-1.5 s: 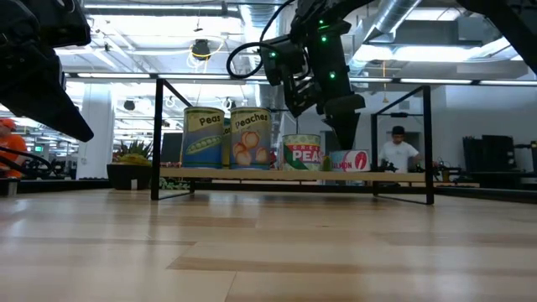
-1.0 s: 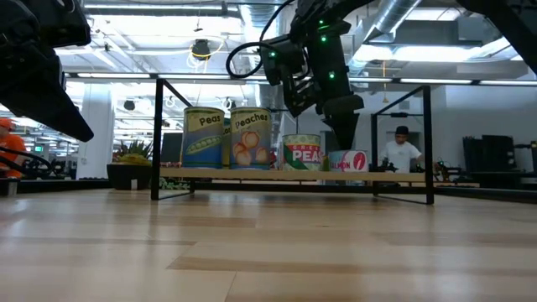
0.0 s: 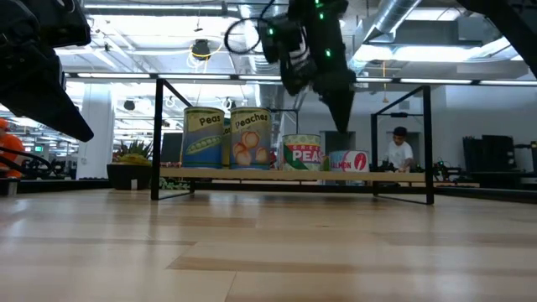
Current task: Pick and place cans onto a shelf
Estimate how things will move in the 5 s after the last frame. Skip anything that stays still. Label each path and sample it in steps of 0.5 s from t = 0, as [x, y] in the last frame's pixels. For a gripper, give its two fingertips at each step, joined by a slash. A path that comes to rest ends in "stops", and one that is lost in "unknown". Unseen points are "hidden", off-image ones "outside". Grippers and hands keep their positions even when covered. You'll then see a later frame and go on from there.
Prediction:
robot's left gripper: [90, 138]/[90, 138] [90, 138]/[90, 138] [64, 153]/[64, 153] [38, 162]/[38, 162] [79, 132]/[79, 132] [147, 87]/[146, 87] [140, 101]/[140, 101] [142, 79]/[142, 79] [152, 95]/[152, 95] [140, 73]/[140, 73] [132, 59]/[132, 59]
robot's right gripper: [349, 137]/[347, 136] [315, 66]/[318, 75] outside outside outside outside outside outside/[404, 1] [444, 43]/[424, 55] [439, 12]/[420, 23] [432, 15]/[417, 25]

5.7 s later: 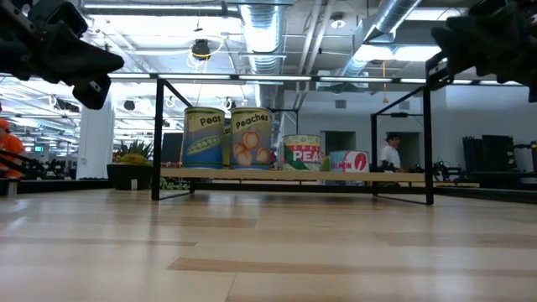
robot's left gripper: [120, 62]/[120, 62] [117, 65]/[117, 65] [118, 66]/[118, 66] [117, 66]/[117, 66] [118, 49]/[118, 49] [127, 46]/[127, 46] [132, 64]/[132, 64] stops
robot's right gripper: [448, 19]/[431, 30] [445, 50]/[431, 61] [450, 43]/[436, 55] [448, 50]/[436, 60] [453, 39]/[440, 50] [453, 44]/[440, 54] [453, 42]/[440, 55] [453, 48]/[440, 59] stops

